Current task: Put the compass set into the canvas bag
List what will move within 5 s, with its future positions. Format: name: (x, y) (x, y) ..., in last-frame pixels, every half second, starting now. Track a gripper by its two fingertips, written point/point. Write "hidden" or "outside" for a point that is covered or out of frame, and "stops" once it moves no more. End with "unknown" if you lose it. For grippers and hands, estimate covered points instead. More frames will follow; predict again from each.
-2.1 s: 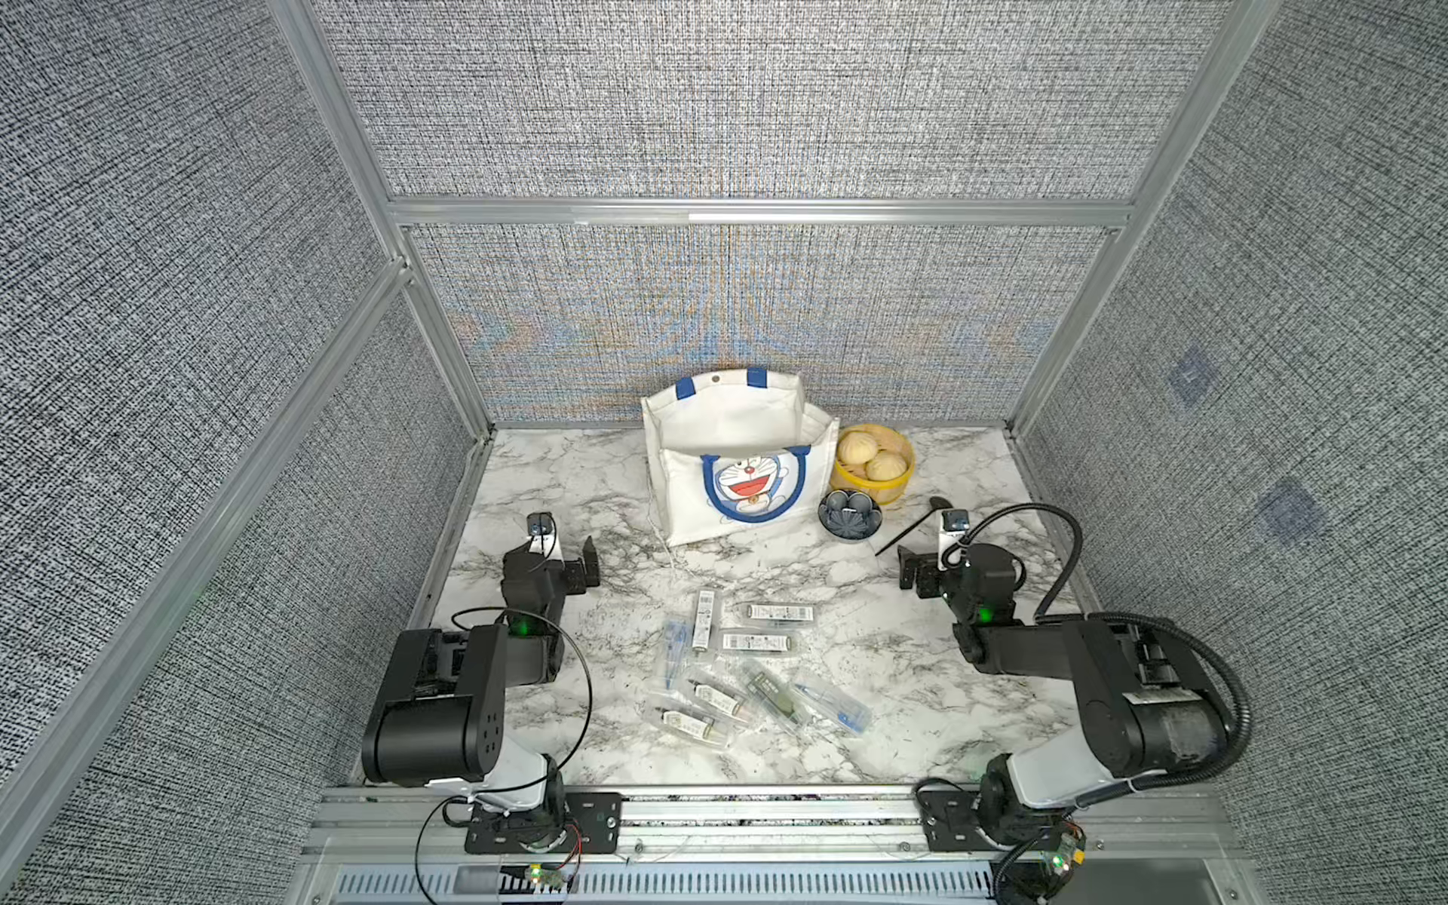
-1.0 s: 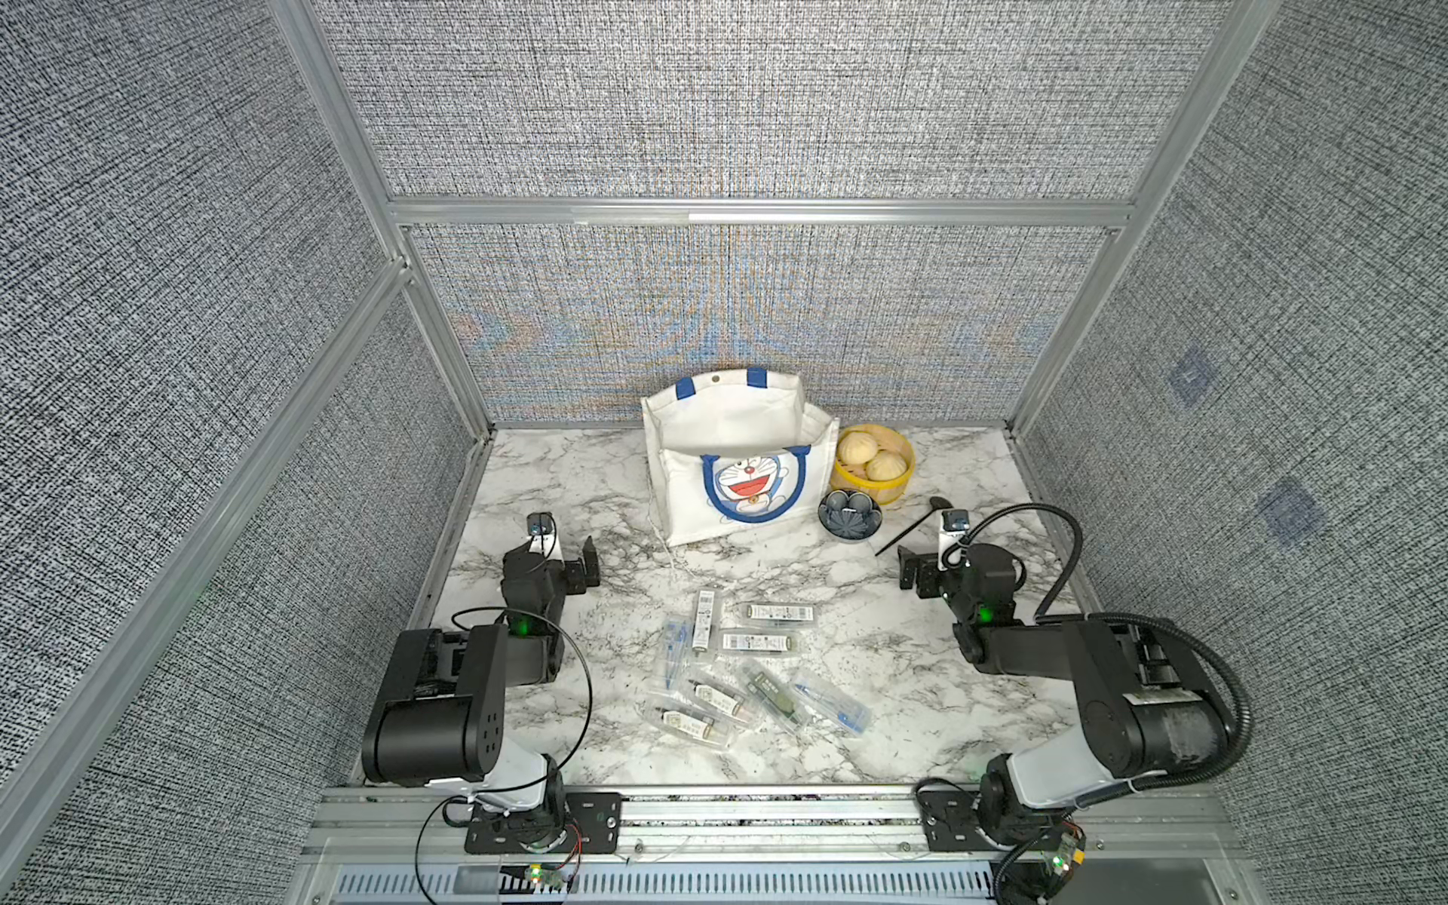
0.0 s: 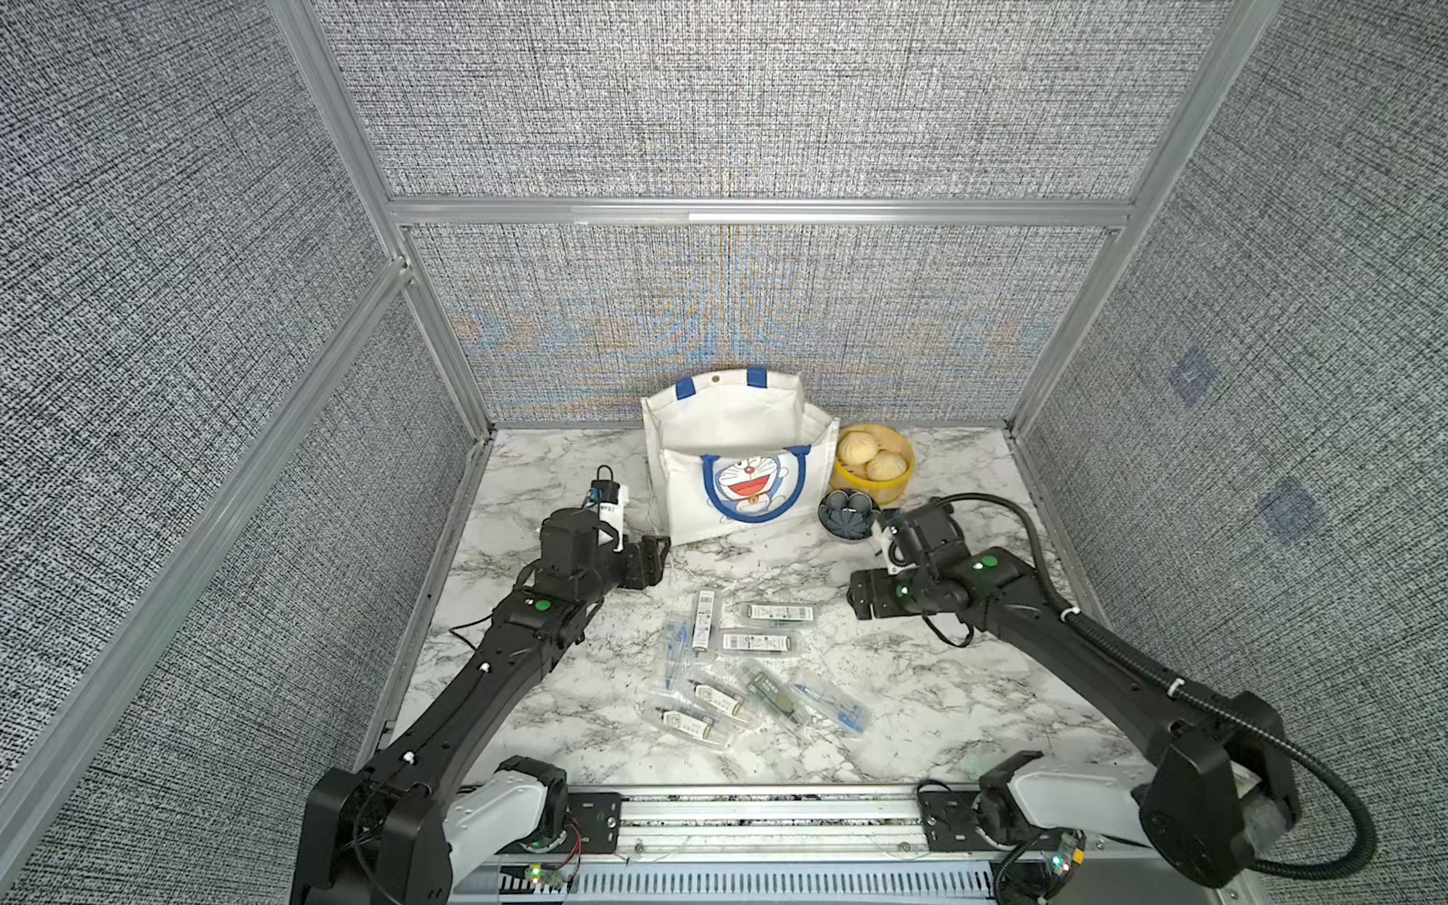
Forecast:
blue compass set in clear case: (830, 704) (830, 704) (830, 704) (830, 701) (819, 652) (800, 599) (792, 583) (778, 536) (744, 421) (733, 419) (726, 443)
robot's left gripper: (630, 539)/(669, 542) (700, 557)/(729, 573) (711, 569)/(737, 586) (711, 571)/(737, 588) (719, 570)/(744, 584) (768, 561)/(791, 567) (781, 554)/(790, 556) (786, 515)/(794, 517) (736, 387)/(745, 389) (735, 383)/(743, 386) (729, 422)/(736, 425)
robot's right gripper: (849, 599)/(900, 593) (829, 697)/(877, 678) (823, 722)/(860, 701) (833, 719)/(857, 705) (822, 674)/(841, 663) (784, 605)/(803, 593) (782, 597)/(800, 585) (784, 612)/(827, 586) (801, 626)/(846, 601) stops

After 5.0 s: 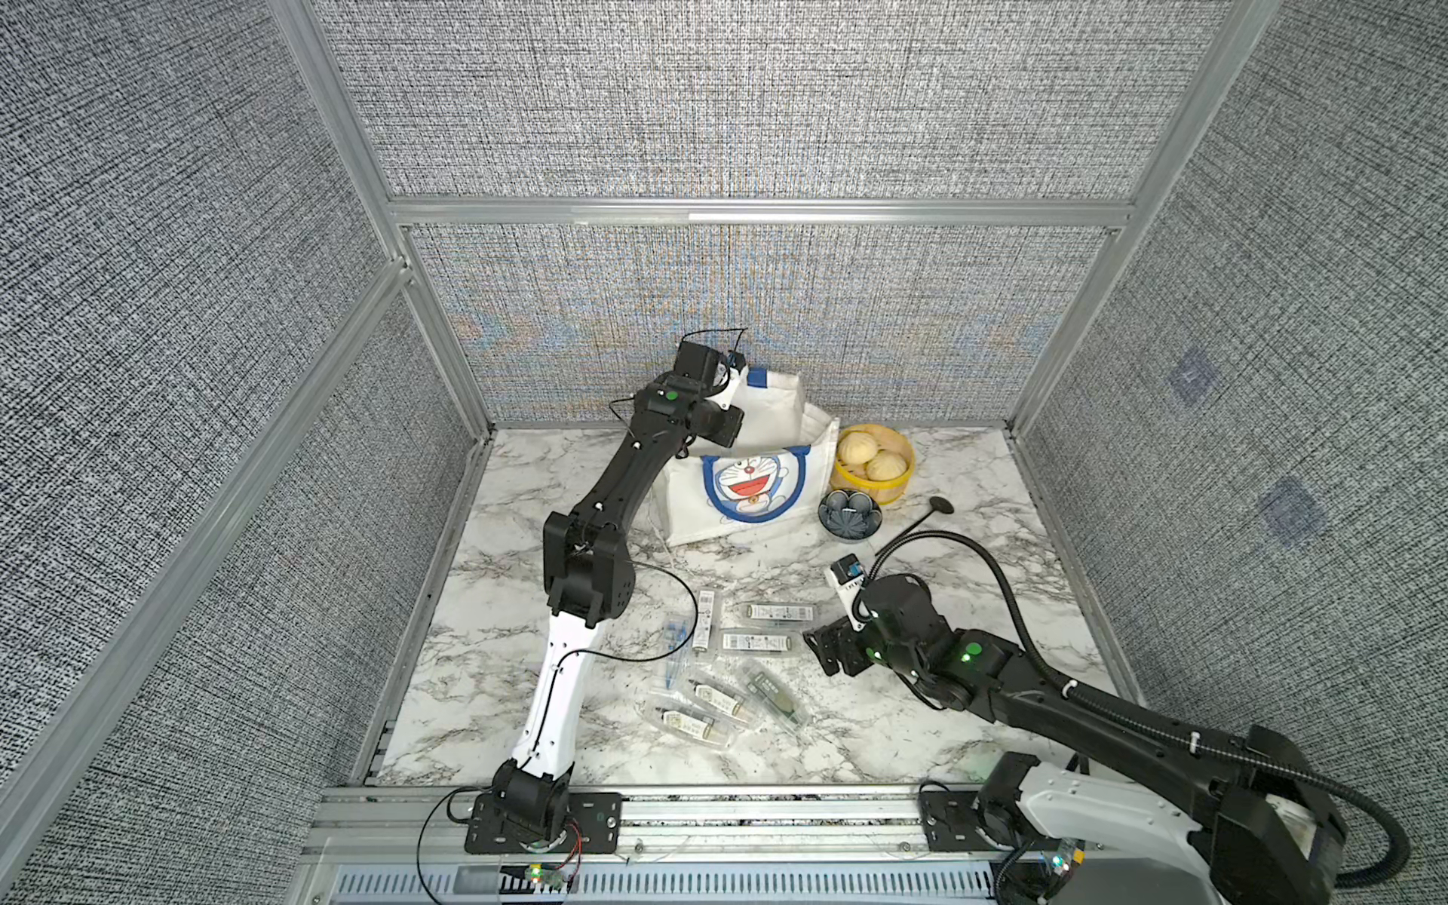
green compass set in clear case: (774, 692) (774, 692) (774, 692) (774, 692) (774, 692) (774, 692) (774, 692) (773, 693) (773, 681) (776, 648) (779, 615)
robot's left gripper: (729, 422)/(736, 425) (719, 454)/(726, 457) (707, 476)/(715, 480) (720, 462)/(728, 465) (721, 483)/(729, 487) (717, 457)/(738, 466) (705, 457)/(730, 465) (687, 487)/(712, 495) (681, 488)/(707, 496) (682, 489)/(709, 498) (698, 494)/(722, 504)
robot's right gripper: (804, 636)/(849, 611) (802, 639)/(846, 614) (796, 636)/(839, 611) (795, 638)/(838, 613) (796, 647)/(839, 621) (796, 660)/(835, 633) (790, 700)/(825, 668) (772, 718)/(803, 687) (774, 730)/(799, 702) (783, 722)/(801, 702) (789, 665)/(809, 648)

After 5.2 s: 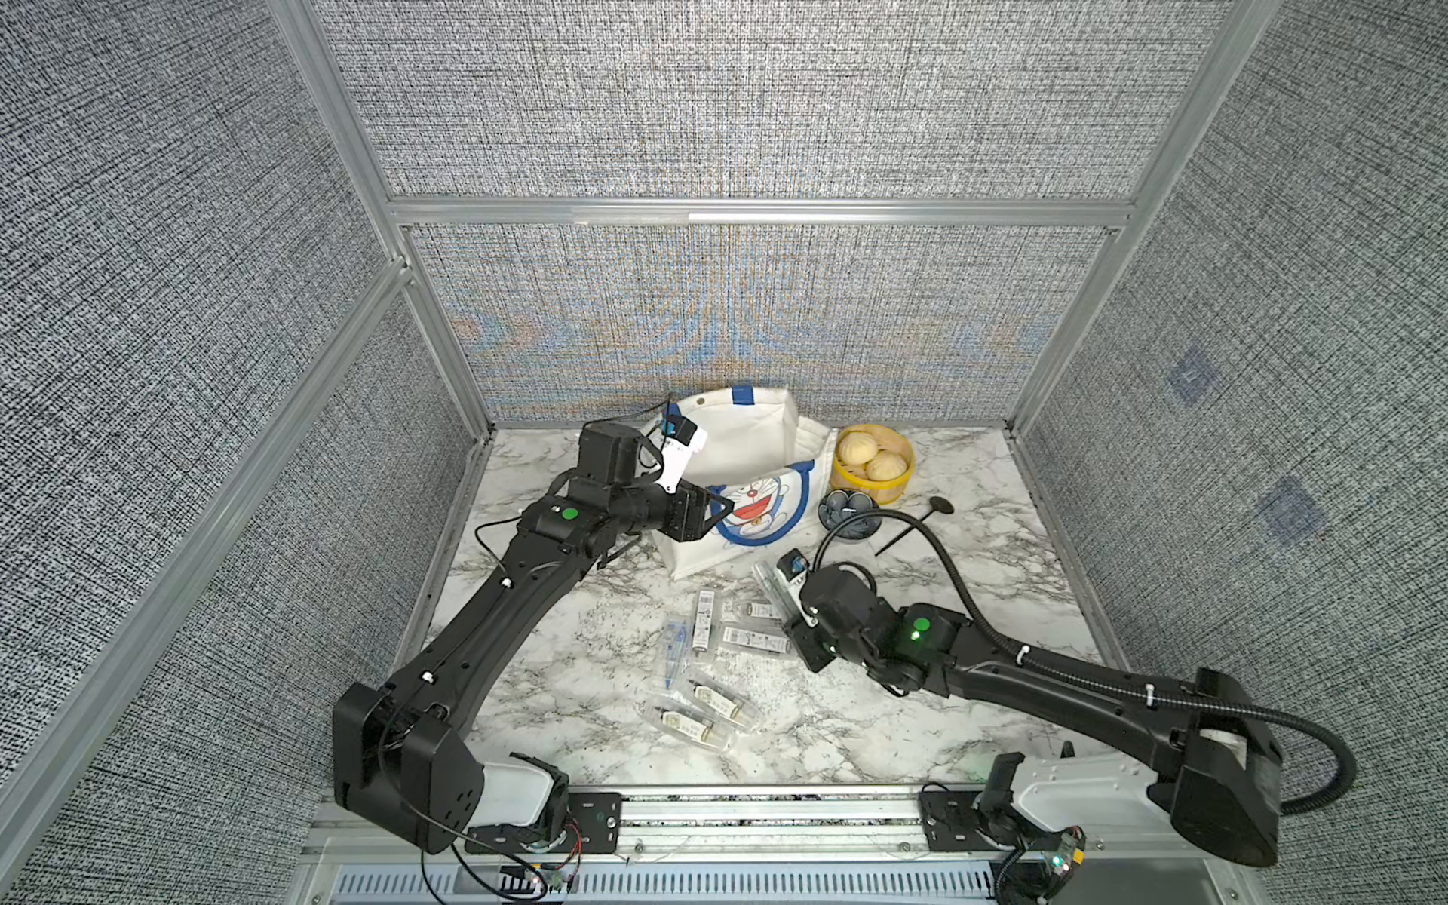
green compass set in clear case: (781, 602) (773, 556) (768, 552) (767, 533) (762, 479) (753, 410) hidden hidden hidden hidden hidden
robot's left gripper: (709, 496)/(732, 507) (737, 508)/(758, 519) (756, 520)/(764, 524) (758, 520)/(764, 523) (753, 456)/(761, 460) (739, 391)/(748, 393) (738, 436)/(746, 439) (736, 466)/(743, 469) (734, 452)/(752, 459) (740, 412)/(760, 420) (727, 469)/(746, 478)
robot's right gripper: (785, 625)/(806, 610) (765, 571)/(786, 556) (757, 566)/(778, 551) (753, 582)/(790, 553) (790, 636)/(828, 608) (777, 639)/(812, 611) stops

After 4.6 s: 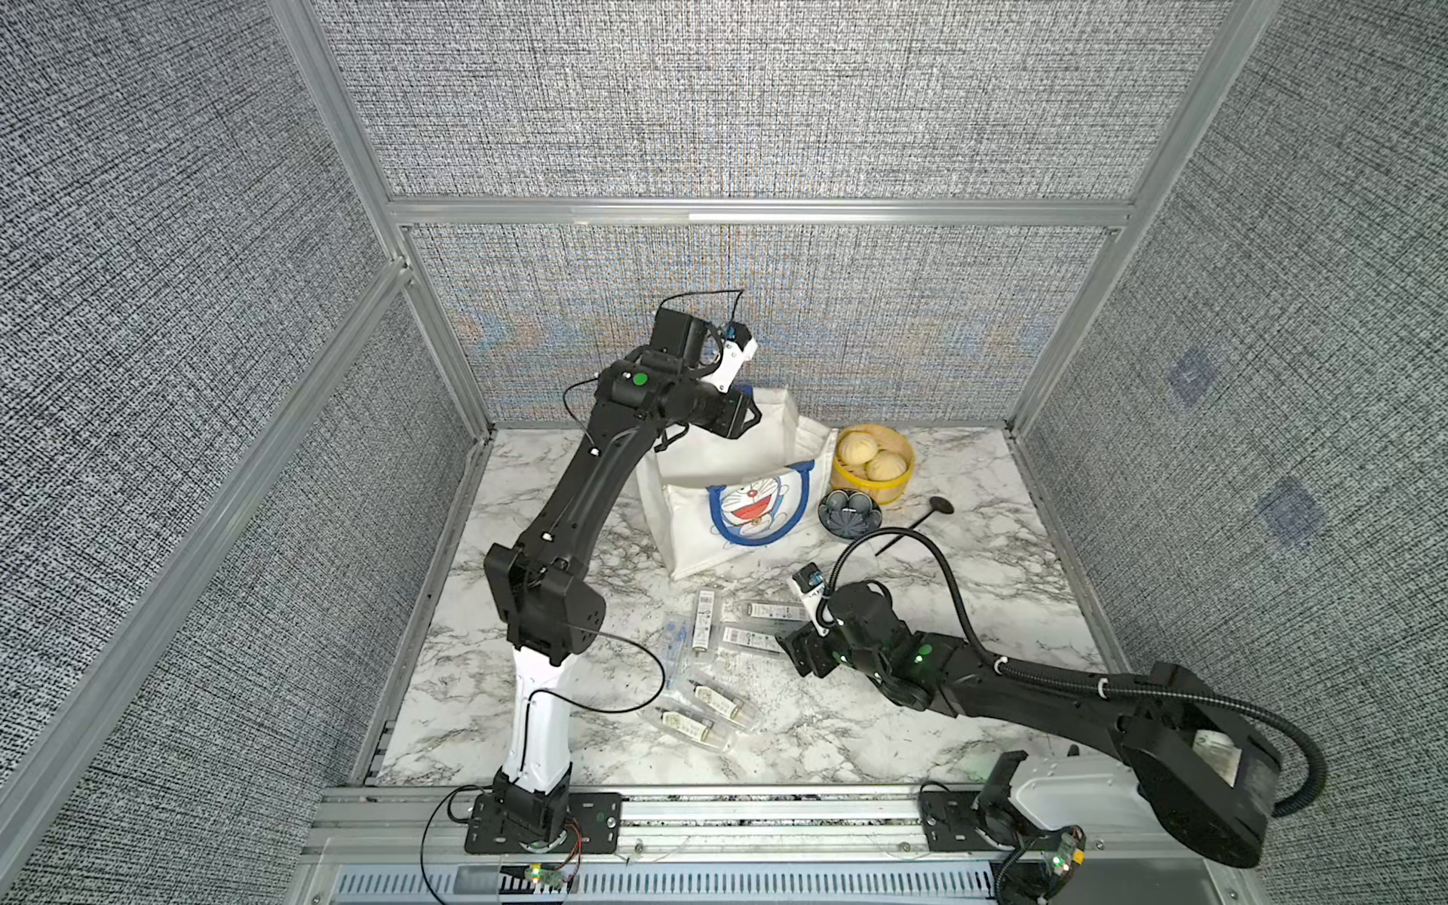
compass set with white label: (758, 640) (758, 640) (758, 640) (758, 640) (758, 640) (756, 635) (764, 615) (776, 565) (783, 544) (786, 541) (787, 525)
robot's left gripper: (739, 410)/(759, 418) (723, 486)/(742, 495) (717, 523)/(736, 531) (716, 524)/(735, 531) (716, 524)/(735, 531) (715, 523)/(734, 530) (715, 521)/(734, 528) (721, 507)/(744, 516) (753, 507)/(775, 513) (773, 510)/(782, 512) (775, 497)/(783, 498)
robot's right gripper: (777, 637)/(813, 610) (776, 632)/(812, 603) (778, 662)/(810, 632) (766, 660)/(795, 631) (762, 668)/(788, 638) (764, 659)/(781, 638) (779, 659)/(794, 641) (778, 591)/(797, 575) (780, 562)/(800, 548) (780, 563)/(801, 548) (778, 581)/(815, 554)

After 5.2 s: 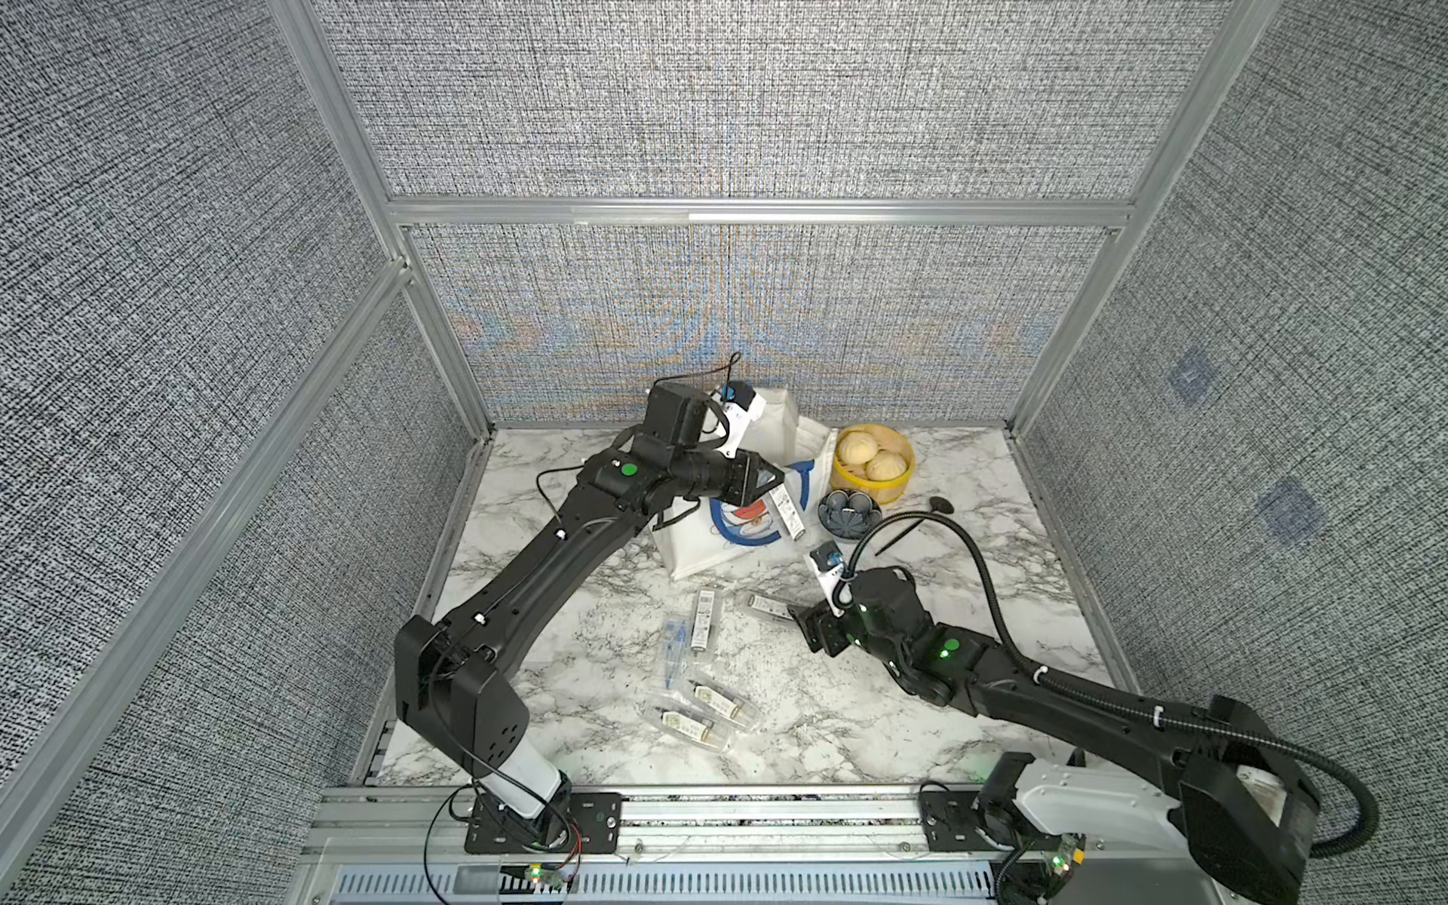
compass set with white label: (787, 514) (764, 454) (749, 439) (744, 462) hidden hidden hidden hidden hidden hidden hidden
robot's left gripper: (772, 474)/(780, 476) (739, 393)/(748, 395) (742, 408)/(751, 410) (741, 447)/(749, 450) (738, 433)/(755, 439) (730, 398)/(755, 407) (690, 493)/(717, 505) stops
robot's right gripper: (789, 608)/(827, 582) (782, 621)/(817, 595) (783, 619)/(819, 594) (782, 619)/(818, 594) (782, 621)/(818, 596) (783, 622)/(820, 596) (771, 626)/(813, 593) (769, 630)/(809, 594) (774, 633)/(801, 604) (783, 638)/(801, 620) (791, 631)/(807, 616)

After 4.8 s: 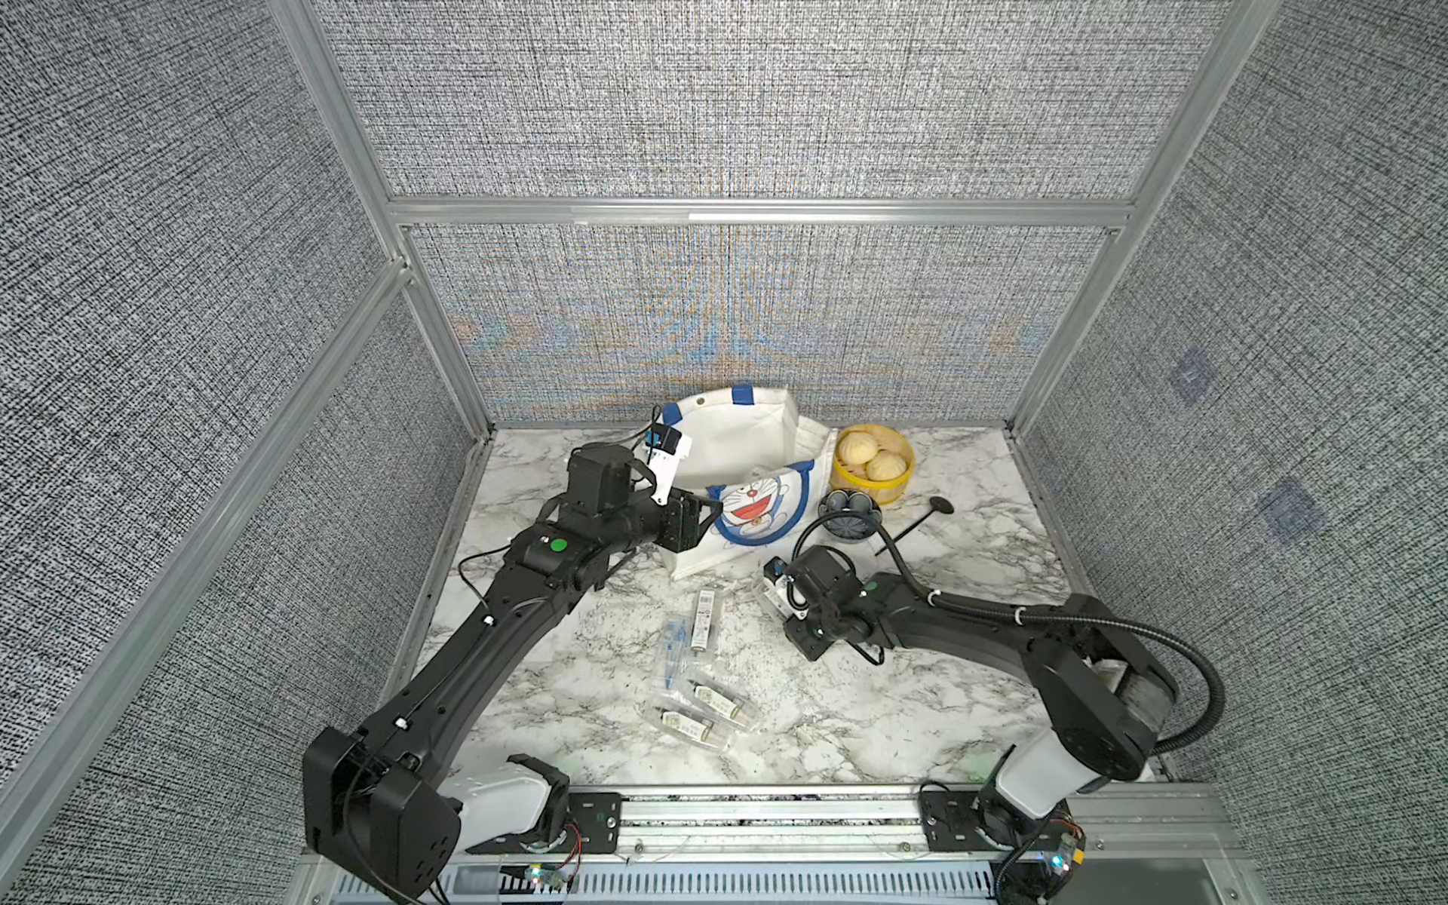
compass set with white label: (785, 606) (787, 597) (792, 557) (794, 541) (794, 541) (794, 541) (792, 534) (769, 484) (742, 436) (724, 430) (726, 453)
robot's left gripper: (694, 497)/(720, 507) (699, 493)/(726, 505) (730, 489)/(757, 500) (763, 497)/(787, 505) (776, 505)/(792, 512) (783, 509)/(791, 512) (778, 500)/(786, 503) (768, 473)/(777, 476) (723, 395)/(733, 397) (719, 398)/(728, 400) (722, 426)/(731, 428)
robot's right gripper: (790, 635)/(806, 620) (784, 620)/(800, 605) (785, 580)/(803, 566) (782, 562)/(801, 548) (783, 561)/(802, 547) (783, 562)/(805, 546) (784, 604)/(828, 572) (788, 627)/(830, 595) stops

